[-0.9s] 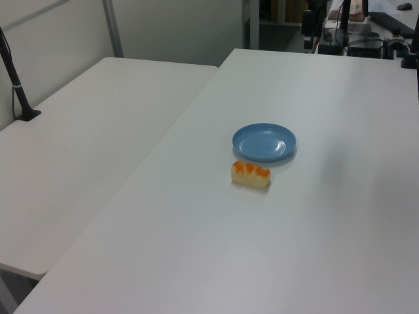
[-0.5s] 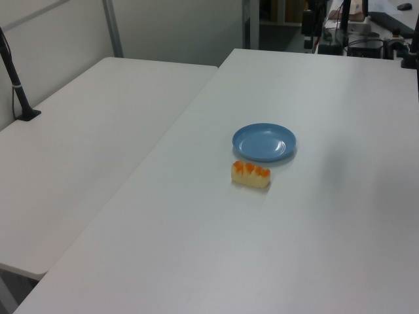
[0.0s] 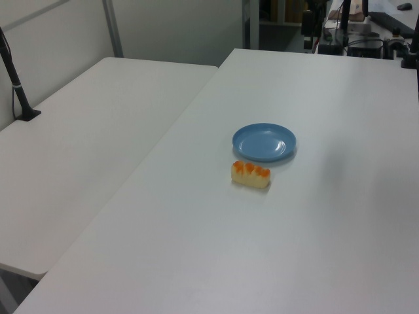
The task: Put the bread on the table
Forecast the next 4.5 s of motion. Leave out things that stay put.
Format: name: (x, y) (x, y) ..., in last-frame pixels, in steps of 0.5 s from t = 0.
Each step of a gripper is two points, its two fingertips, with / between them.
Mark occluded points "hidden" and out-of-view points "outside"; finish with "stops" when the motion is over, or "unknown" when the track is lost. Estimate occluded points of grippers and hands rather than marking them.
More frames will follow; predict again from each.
bread loaf with orange top: (250, 175) (250, 175) (250, 175) (250, 175) (250, 175) (250, 176) (248, 168) (249, 158) (255, 166) (258, 173)
gripper: (317, 38)/(308, 49) (316, 41)/(307, 53) (303, 57)/(293, 69) (276, 104)/(263, 119) (261, 149)/(249, 167) (258, 167)/(247, 185) (253, 175)/(249, 181) (255, 153)/(251, 160) (259, 158)/(253, 169) (259, 142)/(248, 160)

